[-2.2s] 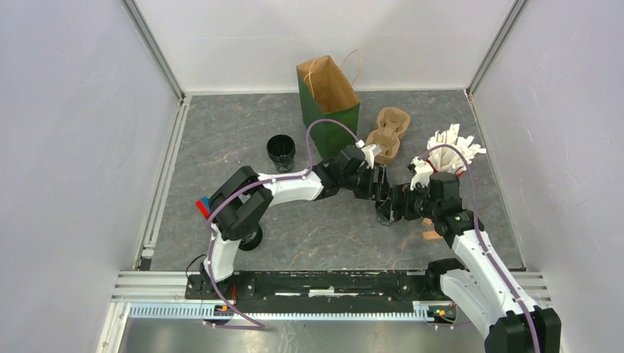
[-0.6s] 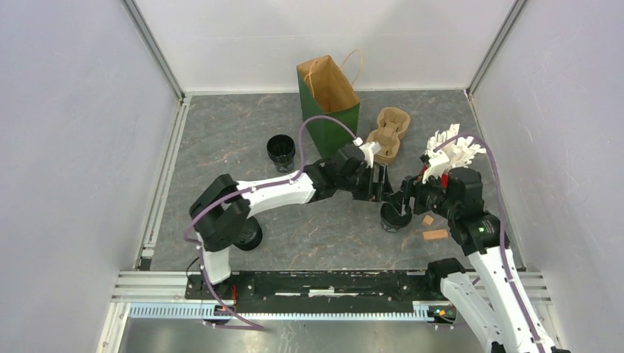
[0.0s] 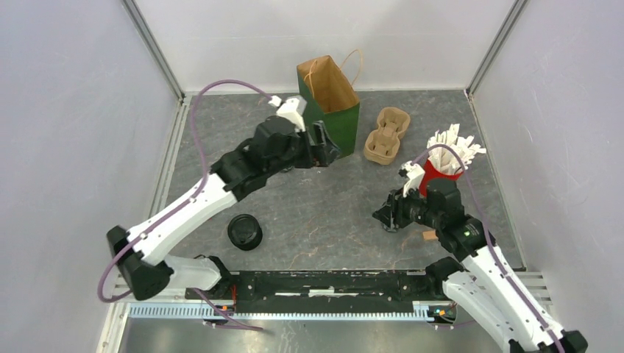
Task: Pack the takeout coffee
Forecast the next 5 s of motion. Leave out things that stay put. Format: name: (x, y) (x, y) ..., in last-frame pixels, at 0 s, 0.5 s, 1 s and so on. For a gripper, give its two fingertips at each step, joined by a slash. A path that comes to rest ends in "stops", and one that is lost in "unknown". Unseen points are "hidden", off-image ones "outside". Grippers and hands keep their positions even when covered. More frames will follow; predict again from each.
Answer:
lidded black coffee cup: (394, 216) (398, 214) (401, 211) (404, 209) hidden hidden hidden hidden hidden hidden hidden
robot's left gripper: (315, 151)/(339, 151) (273, 170)/(301, 172) (250, 172)/(276, 167) (250, 159)/(267, 152) (261, 155)/(274, 150) (265, 145)/(271, 142) stops
robot's right gripper: (372, 214)/(381, 209) (355, 231)/(364, 224) (367, 225)/(378, 218) (375, 220)/(387, 213) (362, 224)/(375, 213) (349, 219)/(369, 201) stops

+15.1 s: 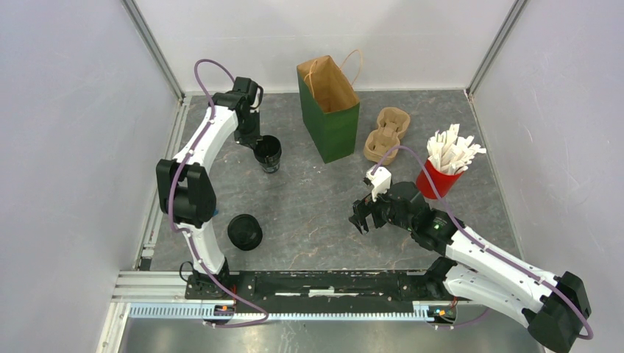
open black coffee cup: (268, 153) (267, 153) (266, 152) (266, 153) (266, 152) (268, 150) (275, 153) (282, 162) (286, 170) stops
robot's left gripper: (253, 147)/(253, 147) (253, 144)/(253, 144) (252, 144)/(252, 144) (252, 145)/(252, 145) (252, 145)/(252, 145) (254, 142)/(254, 142) (261, 146)/(261, 146) (270, 158)/(270, 158) (275, 172)/(275, 172) (275, 166)/(275, 166) (274, 165)/(274, 165)
robot's right gripper: (349, 218)/(369, 201) (349, 218)/(369, 201) (349, 218)/(369, 201) (349, 218)/(369, 201) (349, 218)/(369, 201) (349, 219)/(369, 202) (349, 218)/(370, 202) (348, 217)/(369, 202) (324, 183)/(343, 171) (302, 173)/(317, 165) (296, 163)/(303, 160)

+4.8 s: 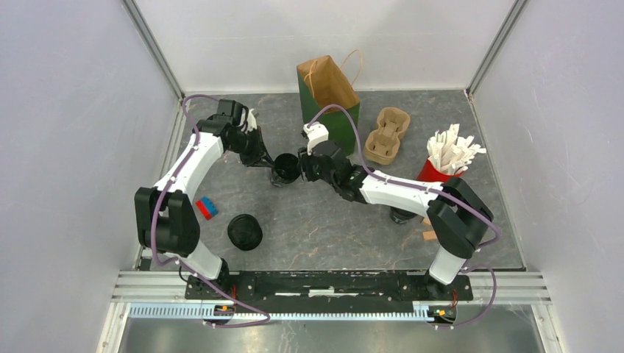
open black coffee cup: (285, 170) (285, 169) (286, 168) (289, 174) (291, 180) (290, 180) (289, 179) (292, 177) (294, 175) (295, 177) (298, 184)
robot's left gripper: (274, 165)/(274, 165) (274, 164)/(274, 164) (274, 164)/(274, 164) (277, 172)/(277, 172) (277, 170)/(278, 169) (275, 170)/(281, 167) (275, 171)/(281, 169) (273, 172)/(279, 170) (275, 172)/(280, 169) (280, 172)/(280, 172) (281, 177)/(281, 177)

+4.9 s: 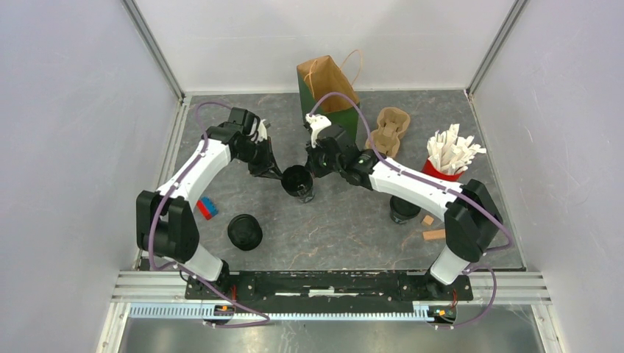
open black coffee cup: (298, 183) (293, 190) (299, 193) (322, 205) (329, 218) (327, 227) (329, 225) (335, 214) (341, 203) stops
robot's left gripper: (282, 177)/(282, 177) (281, 176)/(281, 176) (284, 174)/(284, 174) (283, 173)/(283, 172) (294, 199)/(297, 198) (301, 230)/(304, 229) (303, 230)/(305, 230) (314, 217)/(316, 217) (305, 198)/(309, 197) (308, 198)/(312, 197) (313, 199)/(317, 197)
robot's right gripper: (306, 167)/(306, 167) (305, 181)/(307, 180) (307, 177)/(310, 176) (312, 176)/(316, 174) (341, 200)/(354, 192) (343, 227)/(352, 219) (341, 230)/(342, 228) (337, 206)/(338, 206) (338, 207)/(340, 205) (335, 205)/(338, 202) (330, 203)/(333, 201)

